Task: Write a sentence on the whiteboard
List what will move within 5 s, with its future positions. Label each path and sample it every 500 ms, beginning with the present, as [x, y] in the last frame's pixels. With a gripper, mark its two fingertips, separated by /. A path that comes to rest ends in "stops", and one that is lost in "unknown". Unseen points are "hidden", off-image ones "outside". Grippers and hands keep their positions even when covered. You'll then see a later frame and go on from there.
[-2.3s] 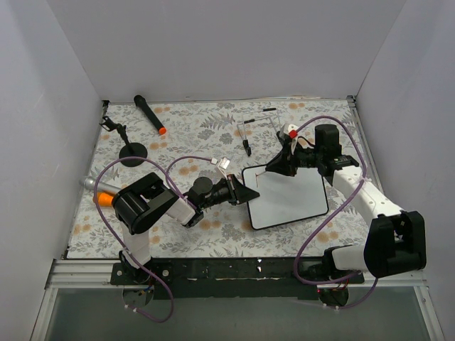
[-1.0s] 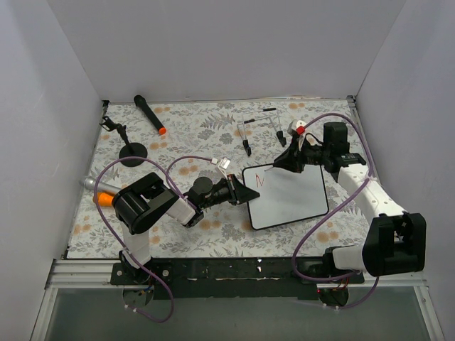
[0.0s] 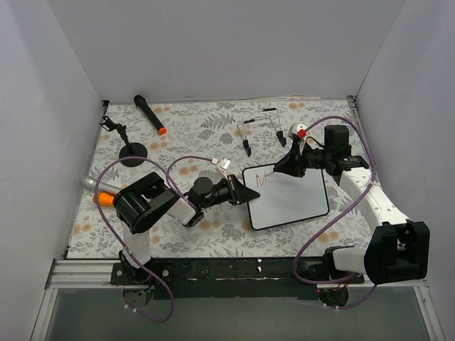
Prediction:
white marker with red tip: [277, 170] [278, 171] [279, 172] [279, 173] [283, 171] [282, 174] [282, 176] [281, 176] [280, 174] [281, 176] [282, 178]
robot's right gripper: [273, 167]/[274, 166] [273, 163]/[274, 162] [273, 166]/[273, 165] [276, 170]/[276, 169] [280, 168]/[280, 166] [279, 169]/[280, 168] [279, 173]/[280, 171] [277, 173]/[278, 171] [278, 169]/[279, 168] [281, 170]/[281, 168] [281, 176]/[281, 174]

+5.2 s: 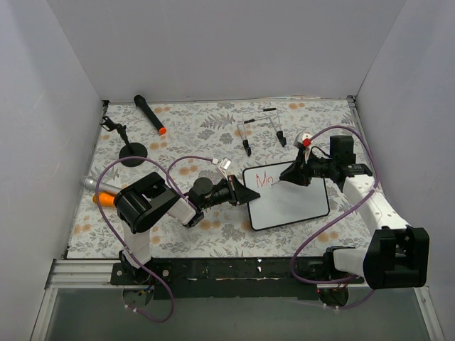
white marker with red tip: [283, 179] [282, 174] [286, 167] [295, 170] [292, 174] [288, 174] [286, 173] [286, 174] [287, 173] [289, 170] [291, 167]
robot's right gripper: [279, 176]/[280, 175] [278, 170]/[278, 168] [283, 163]/[284, 162] [293, 165]/[294, 164] [289, 170]/[289, 169] [285, 169]/[285, 168] [283, 169]/[283, 168] [283, 169]/[284, 168] [284, 173]/[285, 172] [285, 171]/[286, 169] [288, 163]/[288, 161]

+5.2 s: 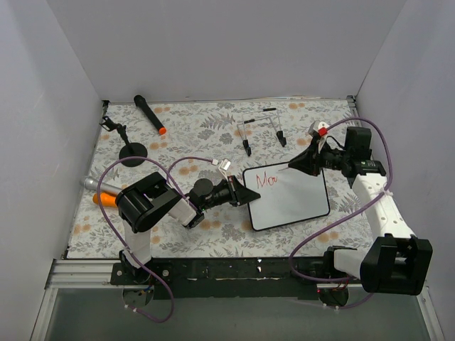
white marker with red tip: [291, 166] [292, 176] [293, 173] [292, 174] [291, 175] [293, 174] [294, 172] [293, 172] [291, 174] [295, 172] [299, 167]
robot's right gripper: [289, 163]/[289, 161] [290, 172]/[290, 170] [291, 168]/[291, 167] [291, 170]/[291, 169] [289, 171]/[290, 170] [290, 170]/[291, 169] [293, 168]/[293, 167] [291, 168]/[291, 167] [288, 170]/[289, 170] [290, 173]/[290, 172] [296, 162]/[297, 161]

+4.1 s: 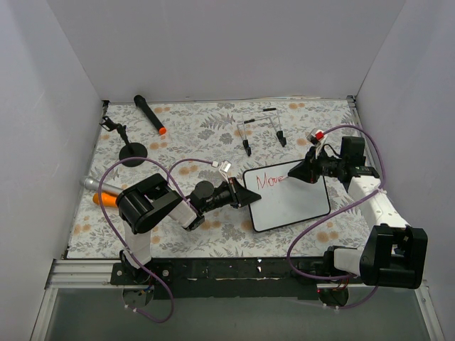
white marker with red tip: [291, 175] [295, 171] [300, 166] [306, 166] [307, 168] [306, 171] [305, 170] [305, 170] [305, 169] [305, 170] [305, 174]
robot's right gripper: [288, 172]/[289, 171] [291, 172]/[291, 171] [298, 162]/[299, 161] [303, 164]/[304, 163] [306, 163]/[306, 162] [304, 167]/[304, 166] [303, 167]/[304, 166] [303, 165]/[304, 164] [303, 165]/[304, 164] [303, 167]/[304, 166] [304, 171]/[305, 170]

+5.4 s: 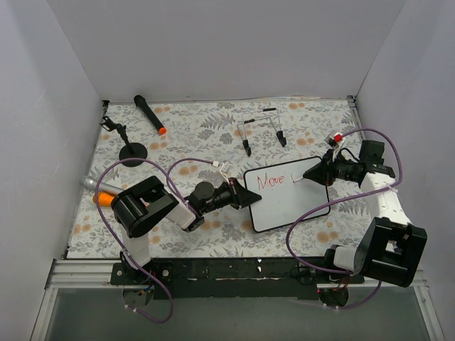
white marker with red tip: [306, 177] [307, 171] [308, 169] [309, 175] [310, 175] [312, 171] [314, 168] [316, 166] [317, 165] [315, 168] [314, 170]
robot's right gripper: [304, 173]/[305, 172] [306, 166]/[306, 166] [307, 165]/[307, 164] [307, 172]/[308, 172] [308, 169]/[309, 168] [311, 160]/[311, 159] [314, 163]/[315, 162] [315, 162]/[316, 161] [315, 160]/[316, 160] [313, 165]/[314, 165] [312, 167]/[313, 166]

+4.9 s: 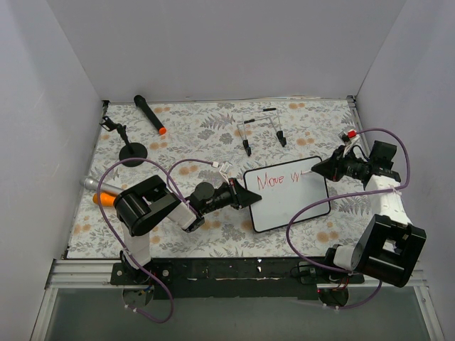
robot's right gripper: [313, 166]/[313, 166] [311, 167]/[312, 166] [314, 167]/[314, 166] [313, 171]/[314, 170] [313, 172]/[314, 172] [319, 159]/[320, 158] [318, 162]/[319, 161] stops

